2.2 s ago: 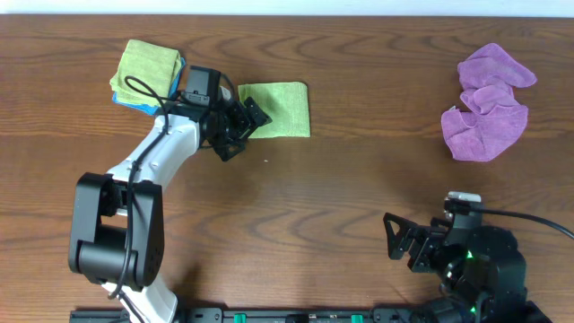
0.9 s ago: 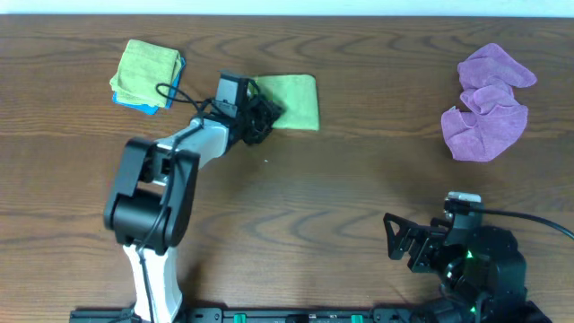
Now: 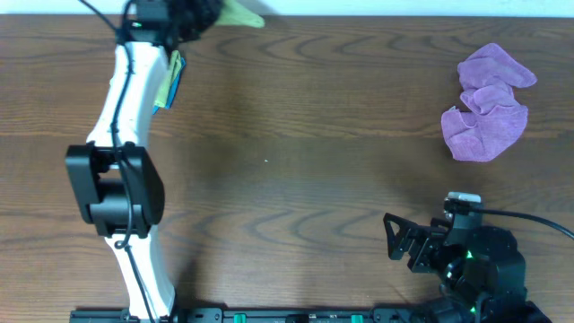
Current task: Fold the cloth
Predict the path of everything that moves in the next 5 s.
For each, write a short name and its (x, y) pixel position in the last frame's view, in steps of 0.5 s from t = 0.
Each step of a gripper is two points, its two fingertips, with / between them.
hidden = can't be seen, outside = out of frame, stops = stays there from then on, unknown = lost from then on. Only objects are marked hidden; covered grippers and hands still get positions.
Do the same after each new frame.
folded green cloth: (230, 11) (143, 14) (135, 31) (147, 42) (152, 52) (152, 57) (143, 61) (141, 65) (139, 68) (139, 72) (138, 73)
robot's left gripper: (213, 3)/(213, 2) (129, 6)/(130, 6) (124, 20)/(125, 19) (146, 23)/(146, 22) (152, 50)/(152, 50) (146, 72)/(152, 68) (123, 82)/(132, 75) (109, 93)/(140, 72) (108, 100)/(139, 78) (94, 82)/(128, 60) (108, 43)/(109, 43)

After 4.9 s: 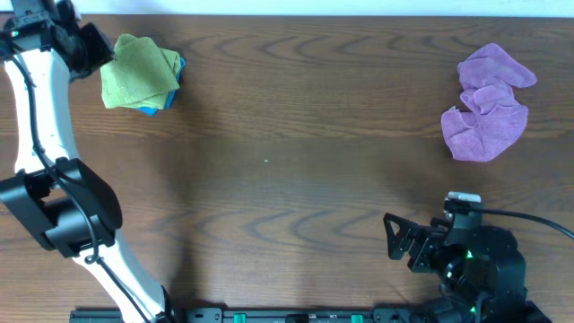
robot's left gripper: (104, 52)/(109, 49) (137, 51)/(137, 51) (143, 62)/(144, 61) (139, 58)/(140, 57) (141, 64)/(148, 59) (126, 46)/(156, 27) (114, 43)/(151, 28) (90, 63)/(137, 51) (71, 56)/(130, 52) (60, 50)/(123, 49) (85, 108)/(143, 109)

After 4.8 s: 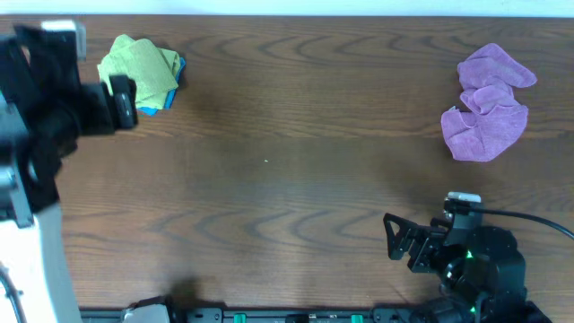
robot's left gripper: (76, 83)/(135, 83) (104, 151)/(159, 153) (135, 194)/(184, 199) (143, 208)/(189, 211) (138, 218)/(182, 213) (133, 225)/(177, 216) (135, 235)/(179, 226) stops
robot's right gripper: (386, 216)/(428, 220) (386, 216)/(428, 221) (385, 216)/(428, 221) (386, 216)/(428, 221) (385, 216)/(428, 221) (385, 216)/(428, 221) (385, 216)/(428, 221) (393, 213)/(438, 219) (406, 215)/(455, 216) (412, 219)/(461, 222) (406, 224)/(453, 226)

